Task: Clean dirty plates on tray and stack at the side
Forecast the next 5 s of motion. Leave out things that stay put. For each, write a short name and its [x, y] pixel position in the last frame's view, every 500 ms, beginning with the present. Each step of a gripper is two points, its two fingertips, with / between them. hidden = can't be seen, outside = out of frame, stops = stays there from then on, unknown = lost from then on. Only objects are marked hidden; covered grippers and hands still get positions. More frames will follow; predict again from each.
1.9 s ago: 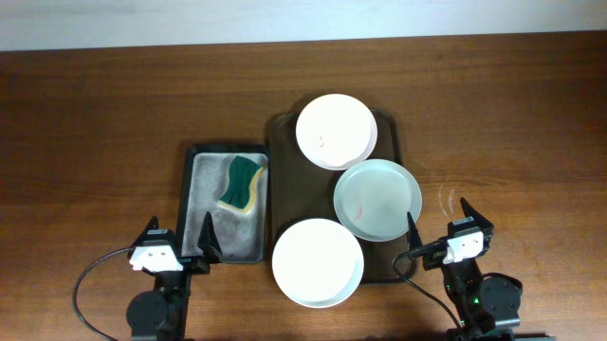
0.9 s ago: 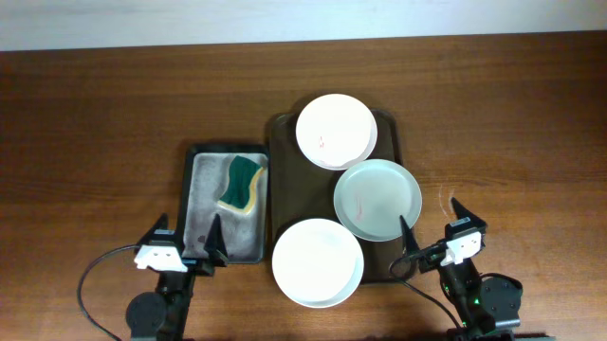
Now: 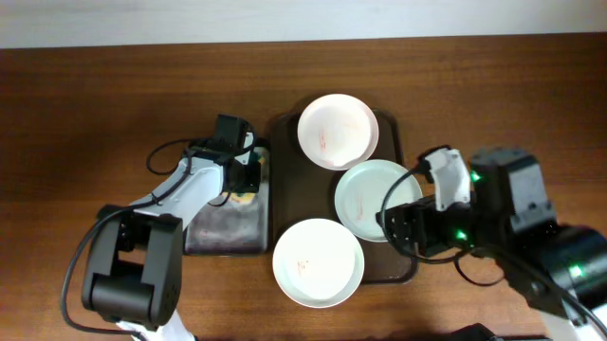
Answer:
green and yellow sponge: [245, 178] [243, 184] [243, 187] [242, 158] [266, 174] [300, 200] [302, 217] [311, 215] [325, 211] [277, 213] [231, 201]
white plate: [318, 262] [318, 262] [318, 262] [318, 262] [324, 241] [327, 226] [322, 228] [325, 223] [327, 223] [326, 236] [340, 227]
pale green plate: [377, 200] [377, 200] [377, 200] [377, 200] [392, 189] [403, 182] [403, 182] [407, 179] [414, 176] stops
robot's left gripper: [244, 180]/[248, 181] [243, 174]/[244, 174] [232, 176]/[249, 178] [241, 151]/[241, 151] [244, 160]/[244, 160] [301, 202]/[301, 202] [342, 228]/[342, 228] [293, 204]/[293, 204] [347, 217]/[347, 217] [274, 208]/[274, 208] [214, 200]/[239, 196]
robot's right gripper: [376, 216]/[414, 202] [375, 209]/[419, 199] [376, 210]/[419, 201] [388, 219]/[417, 220] [355, 250]/[357, 250] [367, 224]/[367, 224] [368, 227]/[368, 227] [362, 226]/[362, 226] [372, 226]/[373, 226] [362, 230]/[362, 230] [387, 194]/[387, 194]

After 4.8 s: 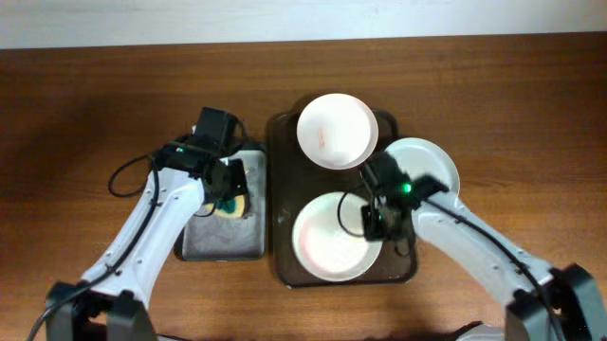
green and yellow sponge: [230, 197] [231, 207] [231, 213] stops
white plate: [337, 237] [344, 212] [352, 194] [358, 185] [364, 177] [448, 188] [539, 175] stops
pale green plate: [418, 177] [418, 177] [418, 177] [418, 177] [418, 177] [418, 177] [418, 177] [416, 176] [402, 181] [379, 194] [356, 208]
robot's left gripper: [227, 188]/[227, 188] [207, 189]/[253, 181] [196, 191]/[242, 181] [196, 192]/[242, 182] [196, 192]/[242, 183] [196, 194]/[242, 184] stops
robot's right gripper: [379, 228]/[379, 228] [383, 197]/[383, 197] [362, 192]/[362, 192] [362, 189]/[362, 189] [363, 188]/[364, 188] [486, 153]/[486, 153] [529, 174]/[540, 191] [448, 178]/[459, 183] [432, 192]/[432, 192] [371, 213]/[384, 210] [385, 213]/[385, 213]

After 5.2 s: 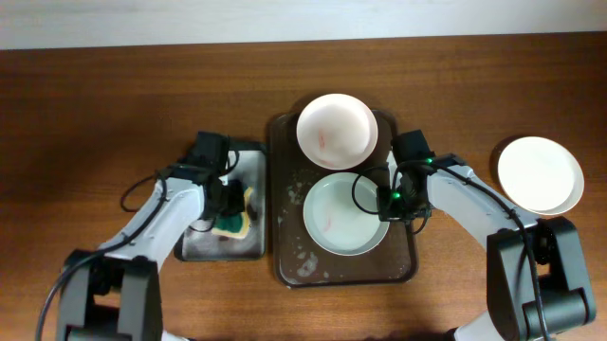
green and yellow sponge: [232, 214] [231, 211] [241, 194] [333, 208] [322, 207] [303, 195] [288, 183] [273, 185] [258, 187] [245, 190] [240, 195]
robot's left gripper: [222, 207]/[234, 204] [215, 202]/[244, 197] [235, 175]/[235, 175] [352, 210]/[352, 210] [306, 216]/[306, 216] [346, 212]/[346, 212] [289, 174]/[289, 174] [349, 199]/[349, 199] [299, 195]/[299, 195] [238, 191]/[238, 191] [190, 186]/[240, 173]
robot's right gripper: [387, 214]/[387, 214] [387, 216]/[388, 216] [387, 216]/[388, 216] [383, 219]/[383, 219] [377, 216]/[377, 216] [380, 208]/[380, 208] [381, 211]/[381, 211] [383, 210]/[383, 210] [381, 211]/[381, 211] [381, 212]/[382, 212] [395, 204]/[395, 204]

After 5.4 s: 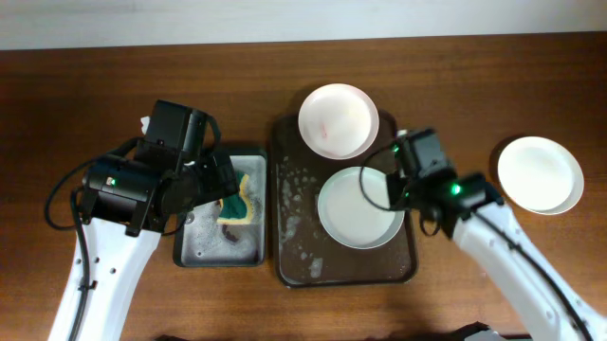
pale green plate: [360, 207] [360, 207] [352, 207] [342, 192] [330, 180] [333, 181] [333, 182] [330, 182] [328, 181] [378, 148] [488, 155]
robot's right gripper: [399, 184]/[410, 183] [397, 202]/[406, 202] [387, 203]/[390, 203] [385, 180]/[385, 180] [363, 174]/[363, 174] [367, 171]/[367, 171] [362, 171]/[362, 171] [354, 167]/[354, 166] [352, 166]/[352, 166] [382, 162]/[382, 162] [570, 185]/[570, 185]

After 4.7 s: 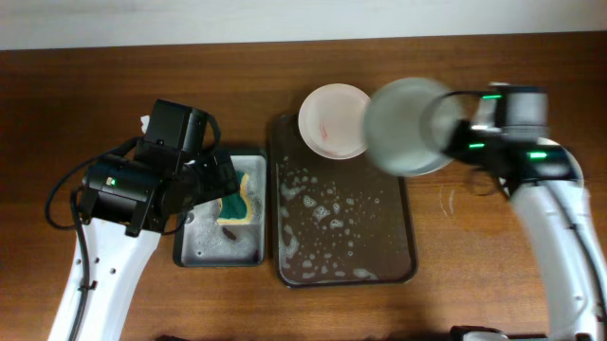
pale green plate: [412, 126] [539, 174] stops
pale pink plate: [339, 121] [339, 121] [339, 121] [349, 151] [358, 180] [357, 188] [356, 197] [355, 202] stops
small soapy water basin: [221, 207] [221, 207] [221, 207] [221, 207] [221, 207] [221, 207] [221, 207] [221, 207] [221, 211] [221, 213] [220, 219]
robot's left gripper: [171, 190]/[225, 173] [171, 190]/[225, 173] [171, 190]/[225, 173] [171, 190]/[225, 173] [171, 190]/[225, 173] [171, 190]/[225, 173] [188, 180]/[218, 170] [235, 208]/[239, 207] [212, 187]/[241, 184] [215, 191]/[236, 189] [232, 202]/[232, 202]
robot's right gripper: [457, 139]/[457, 139] [568, 195]/[574, 208] [395, 120]/[419, 120] [372, 125]/[373, 125] [401, 178]/[401, 178] [387, 192]/[403, 194] [380, 181]/[425, 175] stops

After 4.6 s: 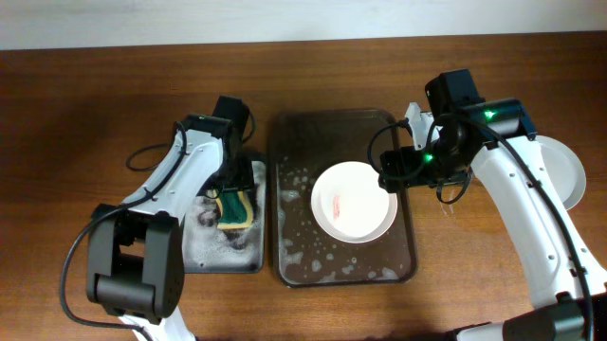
green and yellow sponge: [234, 207] [232, 197] [248, 186] [306, 191] [342, 206] [328, 201] [361, 205] [321, 204] [283, 206] [250, 213] [225, 218]
pale pink plate: [355, 202] [355, 202] [355, 202] [354, 201] [350, 198] [347, 196] [353, 198] [339, 204] [346, 199] [356, 194] [361, 187]
small soapy water basin: [221, 213] [220, 221] stops
robot's left gripper: [209, 191]/[242, 187] [231, 204]/[231, 204] [240, 168]/[240, 168] [296, 163]/[296, 163] [352, 202]/[352, 202] [331, 184]/[331, 184] [377, 191]/[377, 191] [306, 196]/[306, 196] [287, 167]/[287, 167] [215, 200]/[215, 200] [200, 199]/[241, 193]
robot's right gripper: [380, 183]/[425, 178] [385, 181]/[420, 177] [391, 192]/[403, 192] [390, 201]/[390, 201] [390, 202]/[390, 202] [388, 202]/[389, 202] [393, 201]/[394, 201] [379, 204]/[379, 204] [383, 205]/[383, 205] [392, 199]/[392, 199] [409, 183]/[409, 183]

